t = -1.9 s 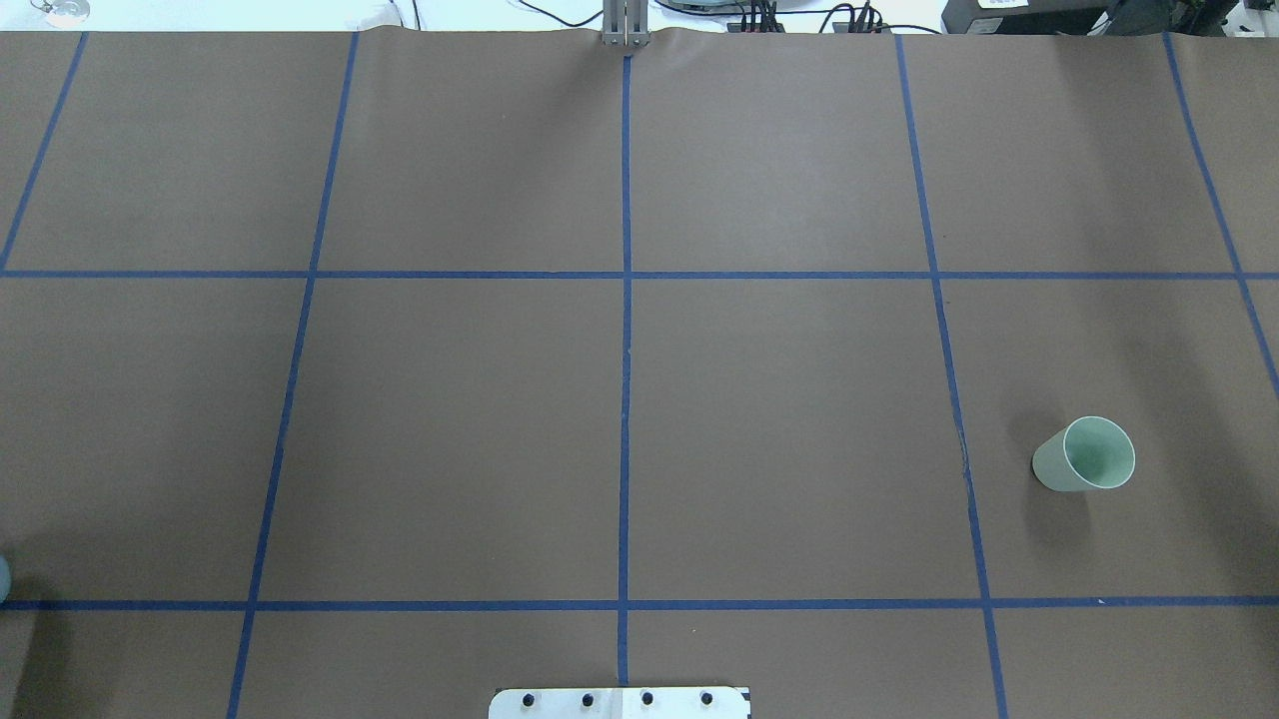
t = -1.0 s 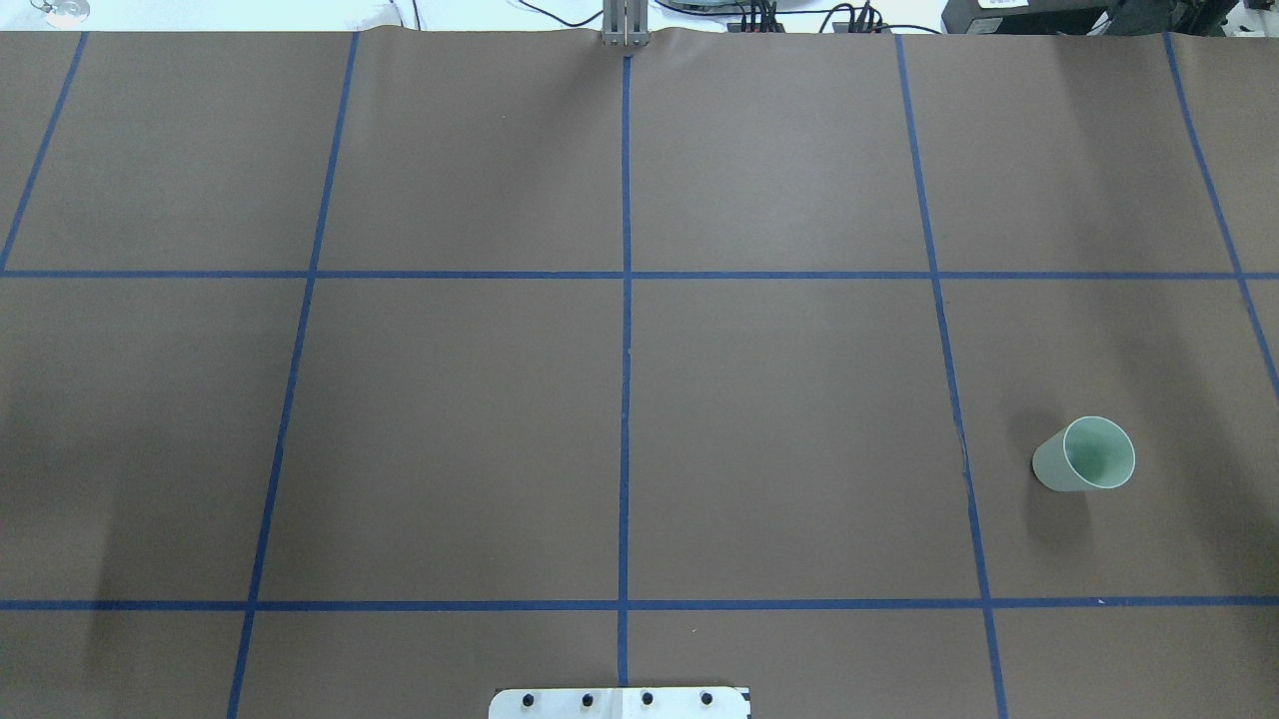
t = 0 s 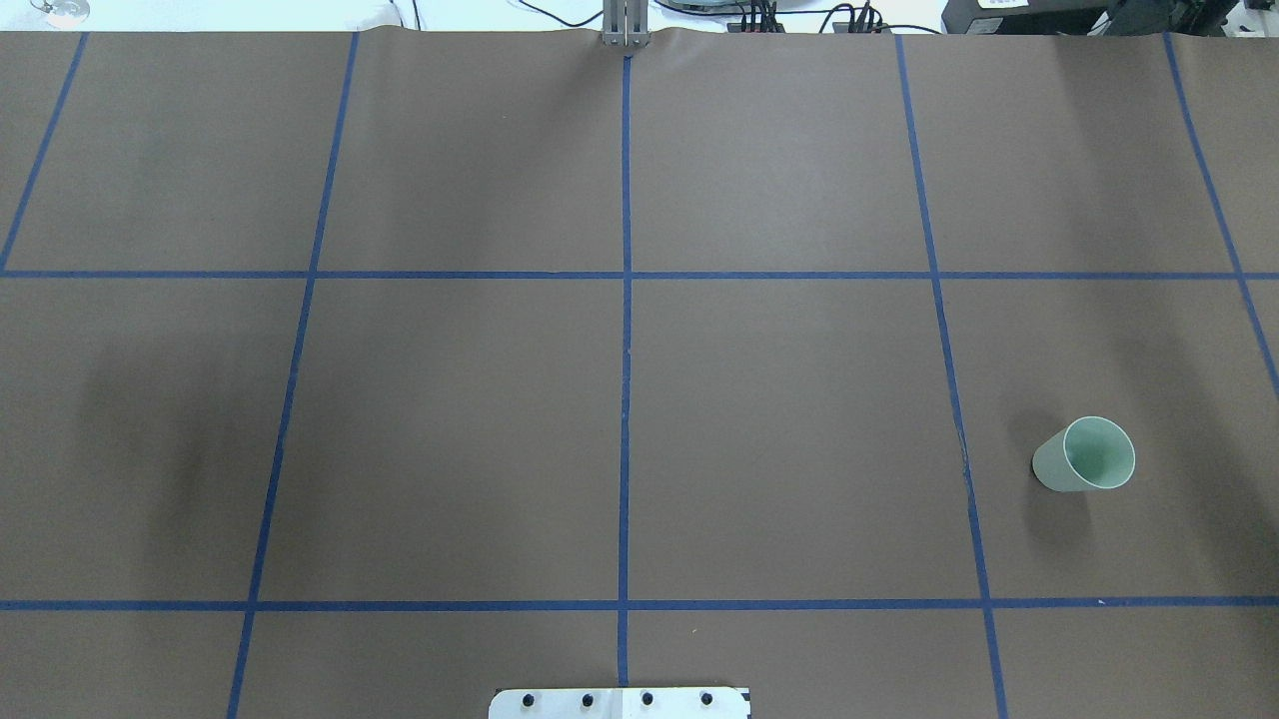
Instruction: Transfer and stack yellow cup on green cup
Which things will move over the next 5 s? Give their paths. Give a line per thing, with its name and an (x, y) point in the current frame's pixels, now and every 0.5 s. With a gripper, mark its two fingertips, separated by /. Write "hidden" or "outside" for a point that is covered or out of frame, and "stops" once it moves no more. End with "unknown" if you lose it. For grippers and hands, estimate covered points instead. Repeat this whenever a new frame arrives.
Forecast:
yellow cup: hidden (2, 62) (137, 74) (293, 172) (438, 274) (559, 355) (598, 370) (610, 367) stops
robot's left gripper: outside outside (134, 65)/(198, 71) (298, 160)/(350, 172) (444, 262)/(487, 281) (574, 347)/(610, 380) (609, 358)/(640, 400) (620, 354)/(651, 397) stops
robot's right gripper: outside outside (1145, 192)/(1215, 204) (971, 163)/(1040, 173) (796, 196)/(866, 215) (672, 247)/(746, 269) (629, 284)/(705, 307) (619, 318)/(695, 339) (624, 339)/(694, 358) (630, 345)/(687, 361) (628, 354)/(683, 368)

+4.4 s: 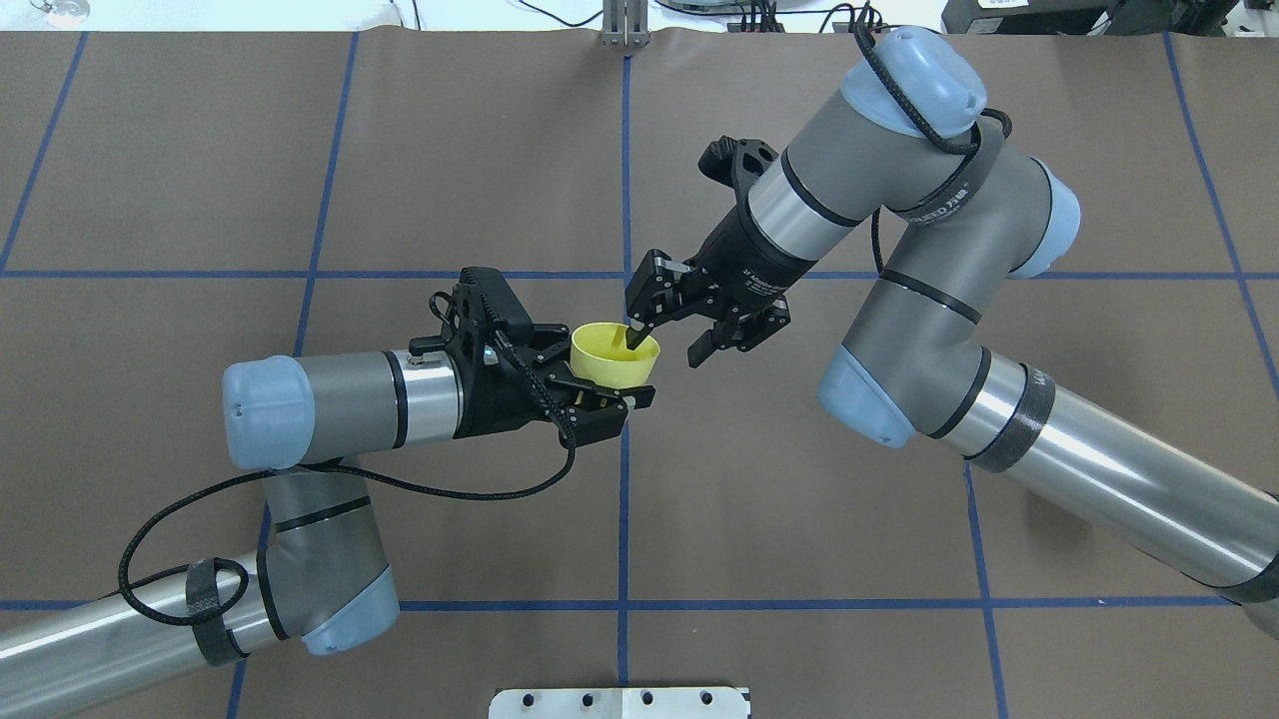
yellow cup: (614, 364) (614, 363) (615, 362) (616, 362) (616, 361) (617, 360) (656, 331) (788, 235) (959, 166) (1095, 221) (1130, 314)
robot's left gripper: (622, 352)/(653, 394) (623, 352)/(654, 393) (623, 351)/(655, 393) (625, 350)/(657, 392) (625, 350)/(657, 392) (626, 351)/(660, 391) (617, 338)/(662, 391) (595, 320)/(643, 365) (506, 247)/(561, 281) (374, 148)/(434, 170) (252, 67)/(316, 85)
robot's right gripper: (630, 344)/(687, 360) (628, 353)/(685, 368) (630, 359)/(675, 371) (634, 364)/(667, 372) (639, 366)/(656, 371) (644, 368)/(650, 369) (664, 353)/(669, 354) (806, 242)/(809, 243) (994, 142)/(997, 142) (1135, 206)/(1139, 206) (1154, 312)/(1158, 312)

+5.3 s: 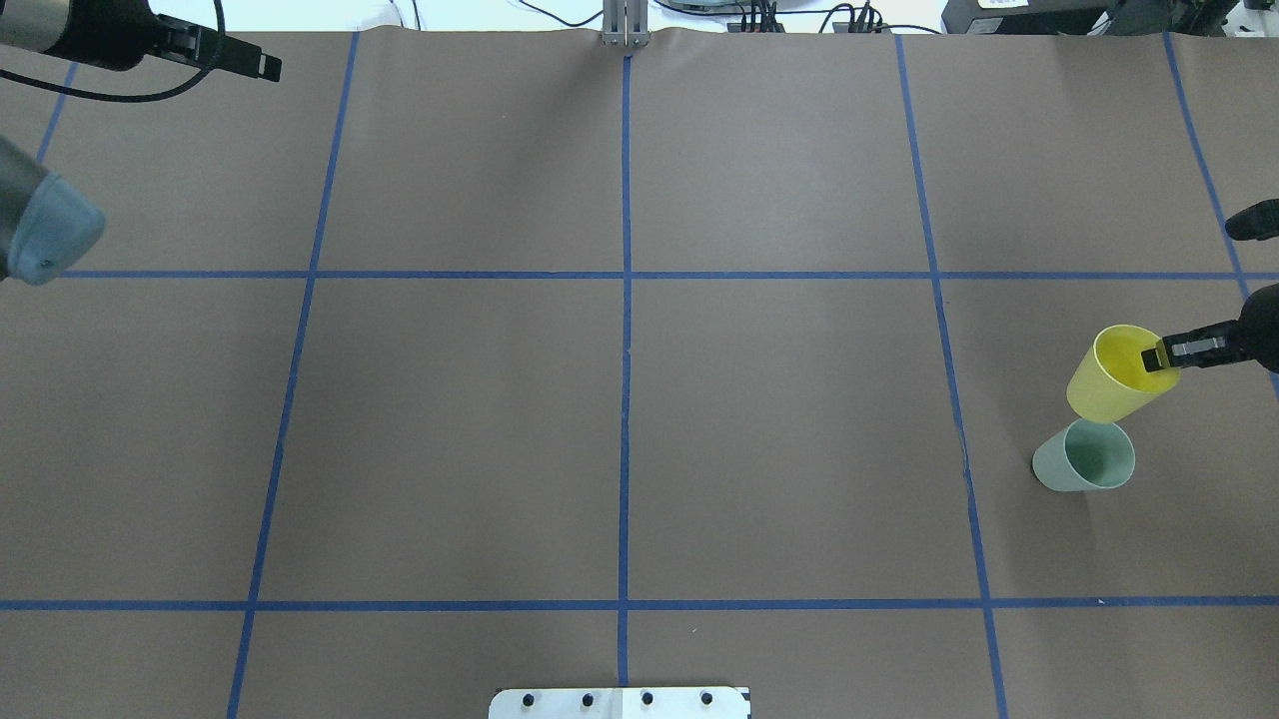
yellow cup: (1121, 373) (1125, 399) (1126, 419) (1121, 427) (1104, 446) stops
robot's left gripper: (214, 53)/(280, 72) (198, 53)/(264, 74) (194, 53)/(259, 74) (191, 58)/(257, 79) (187, 65)/(253, 86) (166, 77)/(230, 98) outside/(39, 131) outside outside outside outside
robot's right gripper: (1147, 359)/(1151, 358) (1151, 392)/(1155, 391) (1153, 406)/(1156, 405) (1147, 413)/(1151, 412) (1140, 417)/(1146, 416) (1118, 421)/(1181, 410) (1159, 380)/(1233, 366) outside outside outside outside

